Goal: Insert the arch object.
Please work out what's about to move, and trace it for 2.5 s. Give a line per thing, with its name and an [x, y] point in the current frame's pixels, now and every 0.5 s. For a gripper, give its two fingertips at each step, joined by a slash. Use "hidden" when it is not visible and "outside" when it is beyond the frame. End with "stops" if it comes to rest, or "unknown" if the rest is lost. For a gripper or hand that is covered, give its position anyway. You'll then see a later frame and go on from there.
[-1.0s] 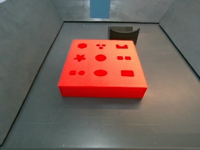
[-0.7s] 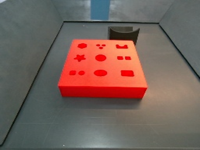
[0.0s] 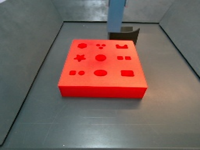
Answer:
blue arch block: [116, 13] [124, 22] [128, 27] [126, 29] [124, 32] [122, 35]
gripper: [123, 6]/[109, 5] [131, 16]/[119, 16] [134, 22]/[122, 23] [132, 28]/[120, 28] [131, 29]/[119, 29] [127, 34]/[116, 34]

